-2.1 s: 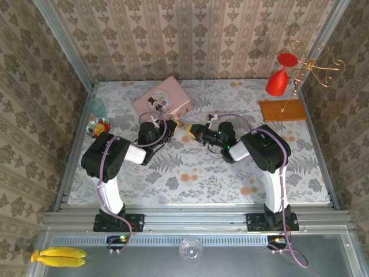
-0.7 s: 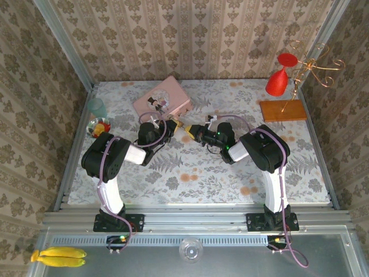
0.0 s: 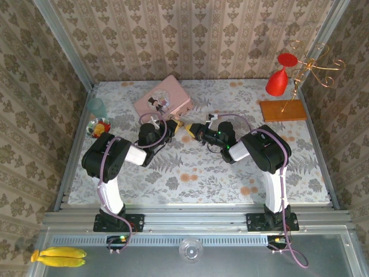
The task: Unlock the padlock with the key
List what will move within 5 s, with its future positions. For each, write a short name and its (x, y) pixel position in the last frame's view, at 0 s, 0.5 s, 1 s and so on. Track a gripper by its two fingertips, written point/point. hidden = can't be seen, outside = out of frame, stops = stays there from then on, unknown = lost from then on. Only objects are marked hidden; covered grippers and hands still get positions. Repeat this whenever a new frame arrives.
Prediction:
pink tin box: (164, 100) (165, 100) (165, 99) (165, 99) (165, 98) (165, 99) (166, 99) (168, 99) (170, 100) (171, 102) (173, 103)
small brass padlock: (180, 123) (181, 122) (182, 122) (183, 120) (183, 119) (184, 119) (184, 120) (185, 120) (187, 121) (188, 123) (188, 125)
small silver key: (184, 126) (186, 125) (187, 124) (187, 123) (187, 122) (188, 122) (188, 122) (189, 123) (190, 124) (191, 125) (192, 127)
robot's left gripper: (179, 123)/(179, 122) (180, 122)/(180, 122) (181, 122)/(181, 121) (182, 119)/(181, 118) (182, 119)/(182, 118) (182, 119)/(182, 118) (183, 120)/(183, 119) (184, 121)/(184, 120) (186, 121)/(186, 120) (187, 123)/(187, 122) (188, 126)/(188, 125)
robot's right gripper: (187, 128)/(187, 128) (189, 126)/(189, 127) (189, 126)/(189, 126) (189, 123)/(189, 123) (188, 123)/(188, 123) (189, 123)/(189, 123) (190, 123)/(190, 123) (190, 125)/(190, 125) (192, 125)/(192, 125) (193, 126)/(193, 127) (194, 127)/(194, 129)

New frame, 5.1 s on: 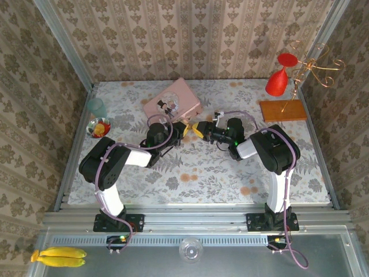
pink tin box: (173, 103) (173, 108) (171, 114) (170, 115) (169, 116) stops
small brass padlock: (189, 126) (185, 131) (178, 138) (176, 140) (176, 141) (175, 141) (175, 142) (172, 141) (170, 140) (170, 140) hidden
small silver key: (192, 127) (192, 144) (193, 147) (193, 147) (193, 147) (193, 147) (194, 147) (196, 148) (198, 148) (197, 140) (196, 140)
robot's left gripper: (188, 126)/(188, 125) (186, 129)/(186, 128) (176, 137)/(176, 136) (175, 139)/(175, 138) (175, 140)/(175, 139) (175, 140)/(175, 140) (174, 141)/(175, 140) (171, 143)/(174, 141) (178, 146)/(184, 146) (187, 143)/(191, 143) (192, 144)/(195, 144)
robot's right gripper: (194, 126)/(194, 129) (198, 129)/(200, 132) (193, 140)/(197, 142) (194, 146)/(197, 146) (192, 146)/(196, 146) (192, 146)/(195, 146) (193, 145)/(194, 145) (194, 149)/(194, 149) (198, 142)/(198, 142) (200, 139)/(200, 139) (200, 138)/(200, 138)

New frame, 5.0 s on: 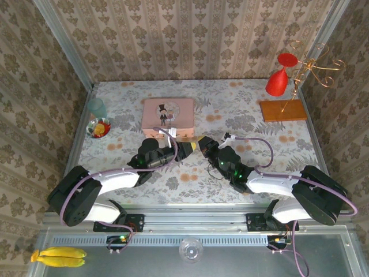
small silver key: (196, 140) (195, 141) (195, 141) (195, 141) hidden hidden hidden hidden hidden (192, 158) (193, 158)
robot's left gripper: (192, 144)/(195, 144) (193, 143)/(196, 144) (195, 144)/(196, 144) (193, 143)/(193, 143) (184, 141)/(184, 142) (165, 162)/(165, 162) (163, 167)/(163, 167) (165, 181)/(166, 181) (177, 162)/(177, 162) (188, 156)/(188, 157) (190, 158)/(190, 158)
robot's right gripper: (200, 138)/(200, 138) (199, 138)/(199, 138) (198, 138)/(199, 139) (198, 138)/(200, 141) (208, 137)/(214, 137) (206, 149)/(212, 147) (213, 145)/(220, 142) (218, 146)/(225, 144) (215, 150)/(221, 148) (200, 156)/(203, 153) (195, 157)/(197, 154)

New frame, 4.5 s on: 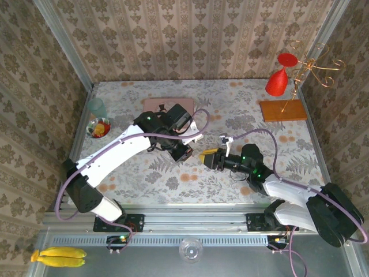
small silver key: (192, 158) (193, 158) (193, 157) (193, 157) (192, 158) (192, 158) (194, 155) (198, 151) (202, 149) (204, 151) (205, 153)
robot's left gripper: (188, 156)/(188, 157) (190, 158)/(190, 158) (189, 158)/(190, 158) (189, 157)/(189, 158) (189, 159)/(189, 159) (188, 158)/(188, 158) (182, 147)/(187, 151) (162, 144)/(172, 144) (162, 143)/(172, 141) (166, 141)/(174, 140) (173, 139)/(175, 139)
robot's right gripper: (200, 156)/(203, 153) (195, 157)/(197, 154) (195, 158)/(196, 155) (195, 157)/(196, 155) (194, 158)/(195, 156) (194, 158)/(194, 158) (197, 154)/(197, 154) (203, 149)/(204, 149) (205, 150)/(205, 149) (207, 151)/(207, 151) (207, 154)/(207, 153)

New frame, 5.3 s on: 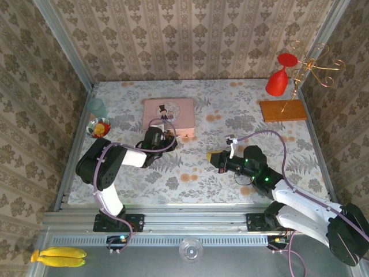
pink tin box: (168, 118) (170, 119) (172, 120) (175, 119) (176, 119) (177, 119) (177, 120) (178, 122) stops
small brass padlock: (170, 137) (176, 142) (181, 144) (184, 142) (185, 141) stops
small silver key: (205, 155) (201, 156) (196, 155) (192, 149) (191, 145) stops
robot's left gripper: (174, 140)/(176, 139) (176, 144)/(177, 144) (180, 141)/(181, 140) (184, 141)/(184, 140) (184, 138)/(185, 137) stops
robot's right gripper: (208, 154)/(208, 154) (206, 157)/(206, 157) (199, 157)/(200, 157) (194, 152)/(194, 152) (194, 147)/(194, 147) stops

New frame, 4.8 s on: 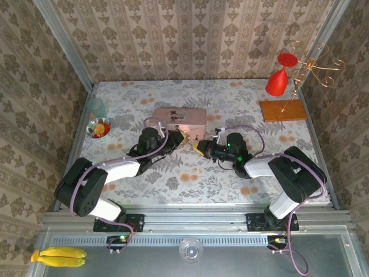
pink tin box: (178, 123) (179, 124) (179, 124) (181, 124) (183, 124) (184, 126) (184, 127) (184, 129) (184, 129) stops
small brass padlock: (186, 139) (186, 139) (187, 139) (189, 138) (192, 139) (191, 141) (188, 145) (186, 148) (185, 151) (186, 153) (185, 154)
small silver key: (191, 144) (191, 144) (192, 144) (194, 143) (195, 142) (196, 146) (198, 152) (198, 158) (193, 163) (188, 165) (187, 163)
robot's left gripper: (185, 136)/(185, 135) (185, 137)/(186, 136) (187, 137)/(187, 136) (189, 136)/(190, 135) (192, 136)/(193, 135) (192, 136)/(193, 135) (189, 140)/(189, 139) (185, 144)/(186, 143) (184, 149)/(185, 148) (185, 150)/(186, 149) (183, 154)/(184, 153)
robot's right gripper: (194, 146)/(194, 146) (194, 146)/(194, 146) (194, 146)/(195, 146) (197, 143)/(197, 144) (197, 142)/(197, 143) (197, 142)/(197, 143) (199, 142)/(202, 144) (199, 158)/(204, 156) (193, 163)/(197, 158) (188, 165)/(193, 159) (186, 162)/(190, 157)

